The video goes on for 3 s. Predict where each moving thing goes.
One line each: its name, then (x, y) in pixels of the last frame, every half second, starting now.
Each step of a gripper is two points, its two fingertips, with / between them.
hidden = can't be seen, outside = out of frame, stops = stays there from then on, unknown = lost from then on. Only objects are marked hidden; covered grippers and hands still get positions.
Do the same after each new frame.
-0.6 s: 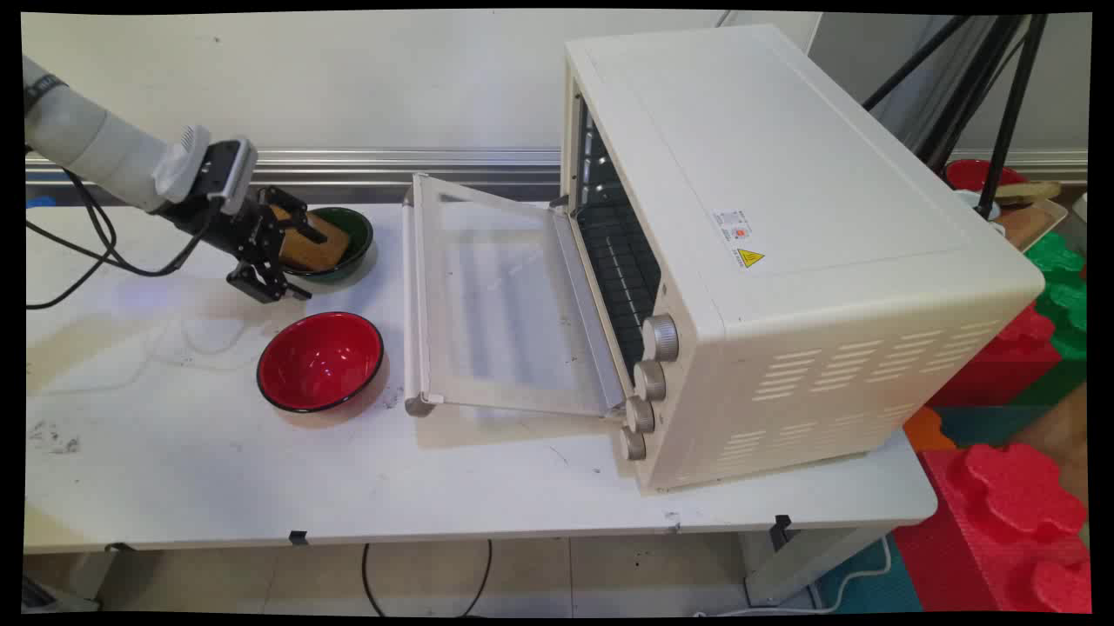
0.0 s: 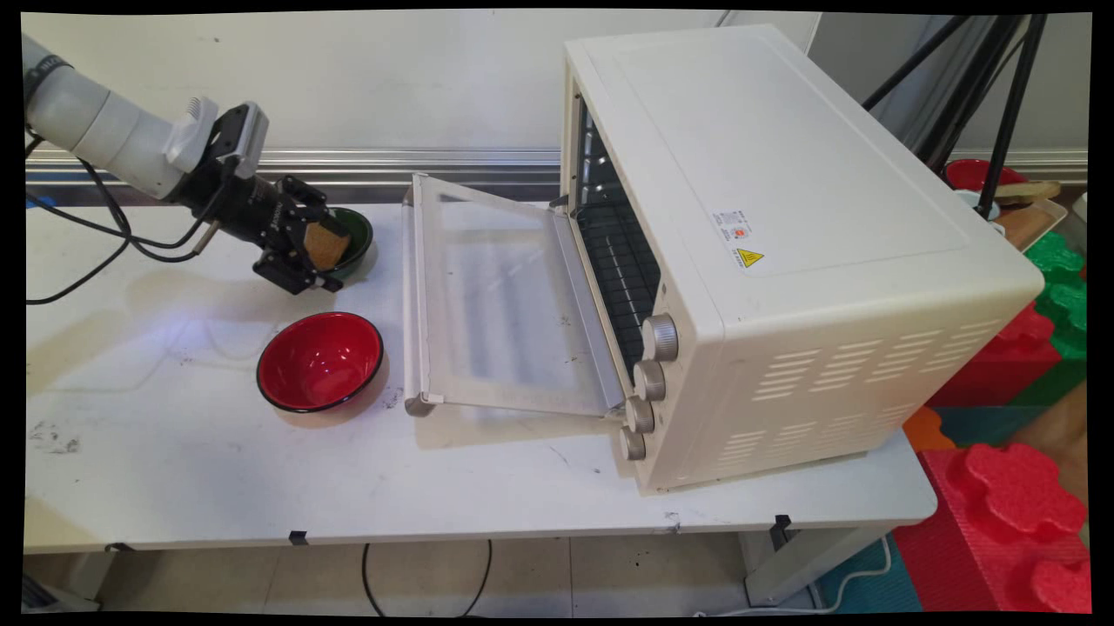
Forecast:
glass oven door: (501, 299) (501, 299) (501, 299) (501, 299) (502, 298) (509, 286) (517, 273)
black robot gripper: (350, 233)/(339, 285) (357, 237)/(354, 290) (381, 262)/(377, 305) (399, 286)/(398, 308) (407, 286)/(407, 295) (431, 257)/(431, 266) (456, 237)/(456, 245)

